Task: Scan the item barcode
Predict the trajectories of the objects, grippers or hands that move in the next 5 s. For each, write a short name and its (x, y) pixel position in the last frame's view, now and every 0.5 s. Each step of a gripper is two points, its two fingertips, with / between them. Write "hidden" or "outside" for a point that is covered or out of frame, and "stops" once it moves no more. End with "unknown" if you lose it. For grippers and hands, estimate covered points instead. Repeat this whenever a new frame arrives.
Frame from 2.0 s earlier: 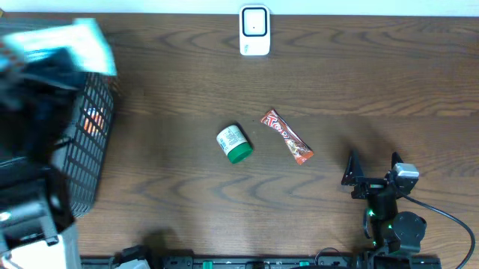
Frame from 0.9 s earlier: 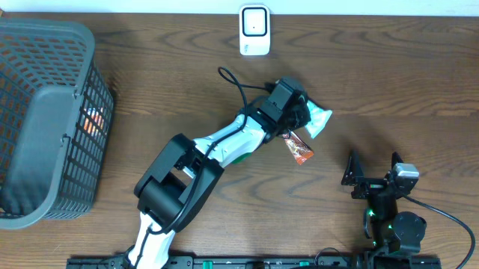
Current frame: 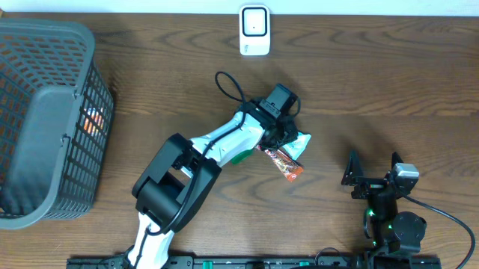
robot's left gripper: (283, 142)/(294, 137) (281, 121)/(306, 116) (157, 75)/(197, 58) (12, 119)/(32, 71) outside (41, 145)/(51, 109) (75, 145)/(87, 114) (80, 145)/(94, 114) (77, 130)/(95, 101) (88, 126)/(108, 99) (97, 137)/(115, 109)

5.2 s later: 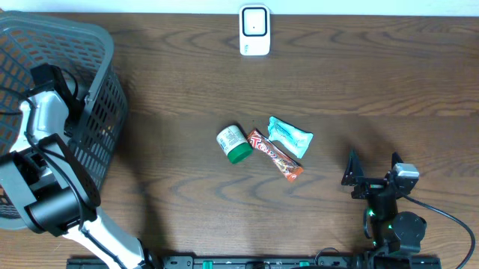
small orange and white pack: hidden hidden (52, 124) (52, 124) (52, 124) (52, 124) (52, 124) hidden (60, 131) (119, 110) (181, 87)
robot's left gripper: (101, 135)/(114, 114) (82, 129)/(87, 116) (28, 107)/(34, 89) (38, 128)/(48, 97) (20, 125)/(39, 105) (27, 121)/(51, 103) (32, 127)/(67, 111) (40, 126)/(74, 111) (50, 126)/(69, 117) (16, 104)/(35, 90) (109, 55)/(127, 47)

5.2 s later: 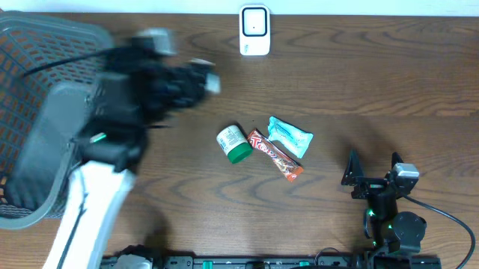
small orange and white pack: (207, 78) hidden (299, 164) (299, 164) (299, 164) (299, 164) (301, 168) (303, 172) (306, 176) (308, 179) (313, 182)
robot's left gripper: (197, 73)/(215, 70) (284, 124)/(301, 126) (284, 144)/(303, 167) (270, 123)/(290, 153) (265, 121)/(294, 145) (229, 97)/(266, 119) (202, 101)/(242, 119) (189, 109)/(231, 127) (181, 116)/(223, 134) (180, 118)/(221, 136) (178, 122)/(219, 140)
robot's right gripper: (354, 150)/(391, 153) (354, 150)/(391, 153) (354, 150)/(391, 153) (354, 150)/(391, 153) (354, 150)/(391, 153) (357, 156)/(377, 169) (353, 157)/(379, 152) (311, 144)/(332, 145) (297, 155)/(308, 153) (290, 169)/(290, 169) (295, 176)/(295, 176)

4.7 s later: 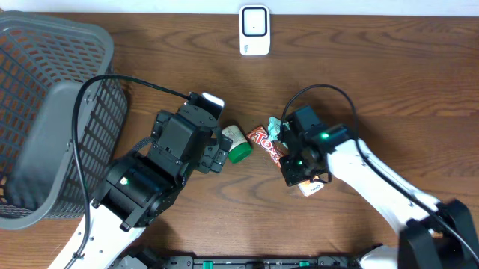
small orange and white pack: (309, 181) (316, 182) (316, 182) (316, 182) (277, 188) (266, 186) stops
robot's left gripper: (179, 120)/(220, 138) (178, 122)/(219, 140) (178, 122)/(219, 140) (177, 122)/(219, 140) (175, 127)/(216, 145) (170, 127)/(213, 146) (149, 134)/(197, 152) (149, 135)/(197, 153) (149, 136)/(196, 154) (148, 138)/(195, 156) (119, 128)/(172, 128)
robot's right gripper: (289, 175)/(289, 175) (301, 167)/(301, 167) (329, 160)/(329, 160) (331, 178)/(331, 178) (289, 195)/(289, 195) (274, 190)/(274, 190) (261, 152)/(261, 152) (255, 161)/(255, 161) (261, 172)/(261, 172) (276, 169)/(276, 169) (265, 172)/(265, 172)

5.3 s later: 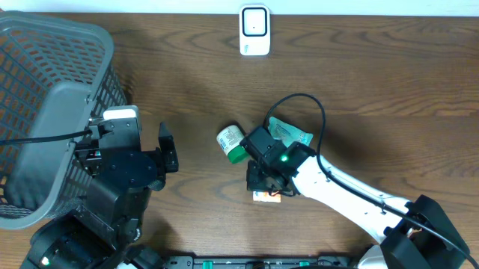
small orange and white pack: (266, 188) (265, 188) (264, 188) (263, 188) (263, 188) (263, 188) (266, 189) (268, 190) (270, 189) (272, 185) (279, 190)
robot's left gripper: (109, 130)/(163, 125) (106, 134)/(160, 129) (105, 138)/(159, 134) (105, 140)/(158, 136) (105, 138)/(159, 134) (106, 136)/(159, 131) (105, 139)/(158, 135) stops
robot's right gripper: (258, 182)/(258, 182) (260, 189)/(260, 189) (264, 188)/(264, 188) (272, 193)/(272, 193) (250, 183)/(288, 184) (246, 181)/(283, 183) (256, 185)/(289, 188) (252, 188)/(285, 190) (259, 193)/(280, 195) (261, 189)/(277, 192) (272, 187)/(286, 195)

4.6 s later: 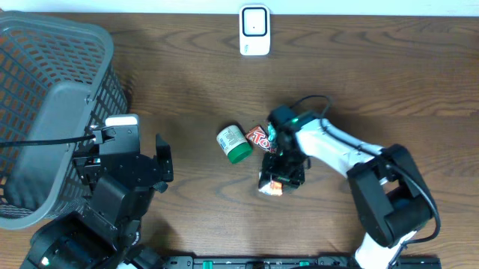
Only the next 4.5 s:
small orange and white pack: (272, 185) (281, 191) (278, 192) (277, 190) (272, 163) (270, 112) (275, 41) (274, 12) (262, 14) hidden
robot's right gripper: (261, 185)/(277, 190) (271, 190)/(285, 199) (268, 192)/(281, 201) (268, 189)/(280, 197) (271, 182)/(280, 186) (260, 109)/(271, 111) (275, 32)/(288, 33) (268, 8)/(279, 8) (250, 15)/(261, 15) (252, 21)/(264, 21)

